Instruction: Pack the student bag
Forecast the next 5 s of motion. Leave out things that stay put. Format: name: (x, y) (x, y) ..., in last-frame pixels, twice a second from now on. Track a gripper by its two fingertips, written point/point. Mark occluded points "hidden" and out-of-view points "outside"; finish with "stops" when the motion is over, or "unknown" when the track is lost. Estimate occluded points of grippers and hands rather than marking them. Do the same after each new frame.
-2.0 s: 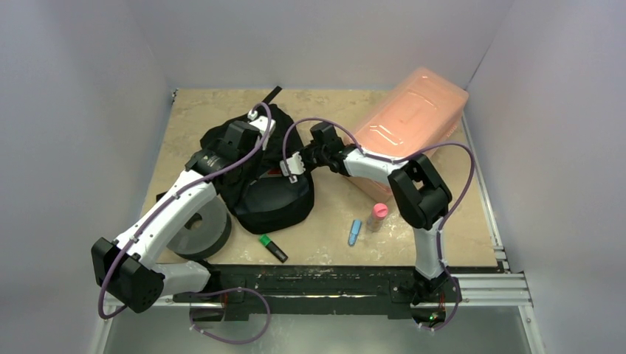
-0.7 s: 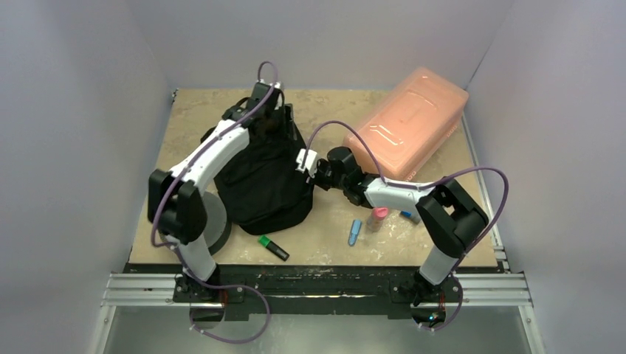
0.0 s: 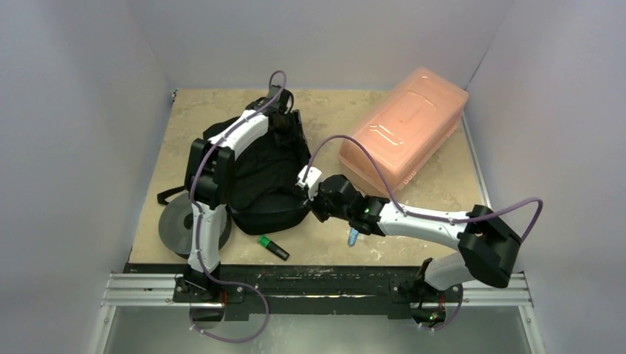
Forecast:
robot's left gripper: (295, 145)/(306, 142) (291, 134)/(304, 130) (264, 189)/(276, 186) (274, 222)/(284, 220) (280, 217)/(290, 214) (289, 213)/(295, 211) (293, 212)/(293, 212) (291, 212)/(291, 212) (274, 215)/(274, 215) (266, 210)/(266, 210) (278, 215)/(278, 215)
robot's right gripper: (305, 207)/(305, 207) (295, 226)/(295, 226) (292, 239)/(299, 229) (303, 205)/(320, 202) (296, 195)/(314, 194) (294, 201)/(309, 200) (293, 201)/(306, 201) (293, 203)/(306, 204) (291, 189)/(291, 189) (310, 175)/(310, 175) (312, 177)/(325, 172)

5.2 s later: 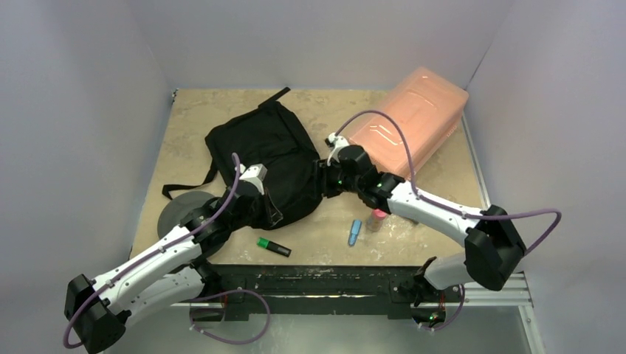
black backpack: (266, 163) (266, 163) (268, 164) (272, 165) (274, 165) (274, 166) stops
robot's left gripper: (282, 216)/(282, 216) (285, 216)/(285, 216) (277, 219)/(277, 219) (238, 208)/(238, 208) (230, 200)/(230, 200) (223, 195)/(227, 190) (224, 178)/(241, 166) (229, 133)/(249, 118) (221, 143)/(241, 127) (231, 163)/(241, 144) (236, 164)/(244, 145)
robot's right gripper: (301, 191)/(313, 188) (288, 205)/(301, 208) (297, 205)/(297, 205) (312, 198)/(312, 198) (313, 197)/(313, 197) (310, 205)/(310, 205) (305, 212)/(315, 208) (292, 167)/(312, 158) (277, 138)/(291, 133) (279, 136)/(288, 133) (284, 139)/(285, 139)

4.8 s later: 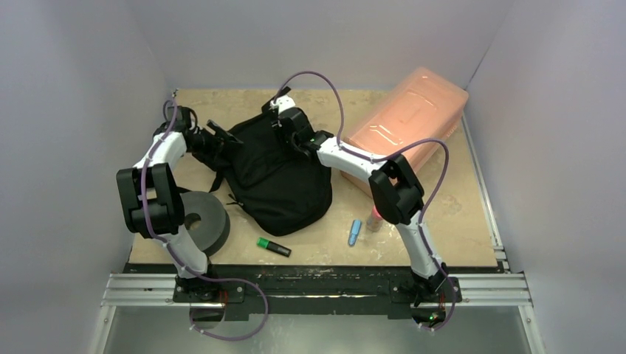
black backpack: (276, 170) (278, 169) (280, 169) (281, 169) (283, 172) (285, 172) (286, 173) (287, 178) stops
robot's left gripper: (234, 163)/(243, 144) (237, 164)/(244, 145) (241, 166)/(248, 147) (241, 165)/(248, 147) (246, 165)/(251, 146) (245, 161)/(251, 141) (249, 152)/(264, 137) (272, 155)/(292, 156) (274, 164)/(291, 168) (278, 159)/(278, 159) (281, 155)/(281, 155)
robot's right gripper: (280, 139)/(289, 136) (283, 140)/(283, 140) (246, 154)/(246, 154) (241, 164)/(241, 164) (237, 179)/(237, 179) (246, 163)/(256, 154) (289, 161)/(293, 160) (295, 168)/(295, 168) (295, 169)/(295, 169) (296, 170)/(296, 170) (303, 170)/(306, 169)

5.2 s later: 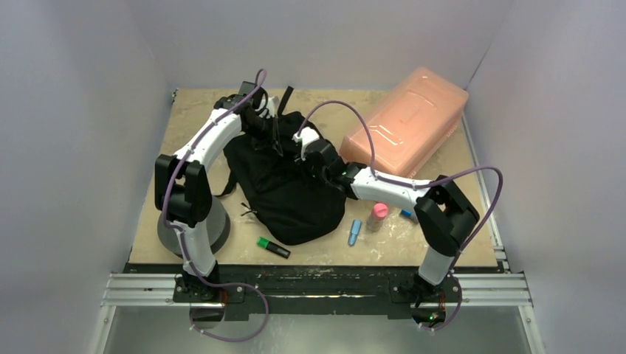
green and black highlighter: (274, 247) (274, 247) hidden hidden (267, 240) (271, 218) (297, 178) hidden hidden hidden hidden
robot's right gripper: (299, 175)/(305, 172) (269, 241)/(279, 226) (269, 262)/(279, 246) (274, 257)/(282, 244) (275, 252)/(279, 247) (264, 233)/(269, 227) (300, 184)/(305, 181) (291, 156)/(297, 155) (275, 148)/(279, 148) (284, 151)/(295, 150) (312, 199)/(327, 194)

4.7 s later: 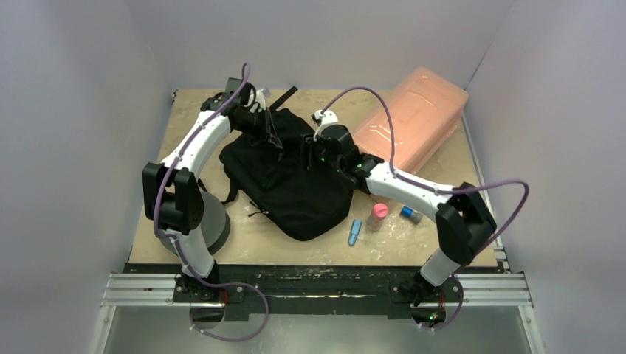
small bottle with pink cap: (377, 217) hidden (377, 217) (377, 217) (377, 217) hidden (336, 172) (291, 152) (285, 151) (284, 155) (286, 156)
robot's right gripper: (293, 158)/(306, 155) (327, 224)/(342, 220) (353, 208)/(381, 209) (367, 202)/(394, 206) (368, 208)/(386, 210) (374, 206)/(387, 207) (329, 161)/(342, 160) (291, 147)/(302, 146) (282, 149)/(292, 147) (280, 164)/(296, 159) (289, 170)/(302, 163)

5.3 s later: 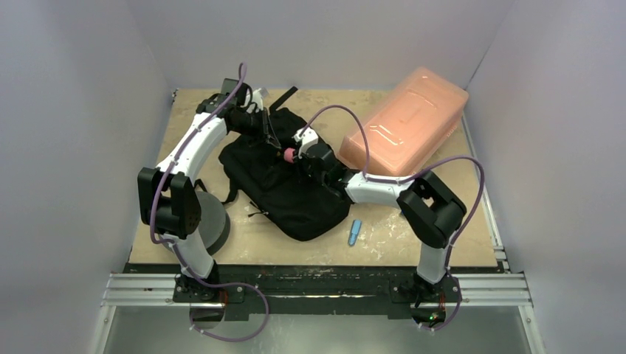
robot's right gripper: (292, 167)/(293, 166) (285, 156)/(289, 155) (292, 147)/(300, 146) (287, 143)/(287, 143) (282, 148)/(282, 148) (279, 142)/(290, 140) (289, 152)/(289, 152) (275, 147)/(275, 147) (274, 145)/(276, 144) (308, 166)/(319, 162) (337, 226)/(353, 226)

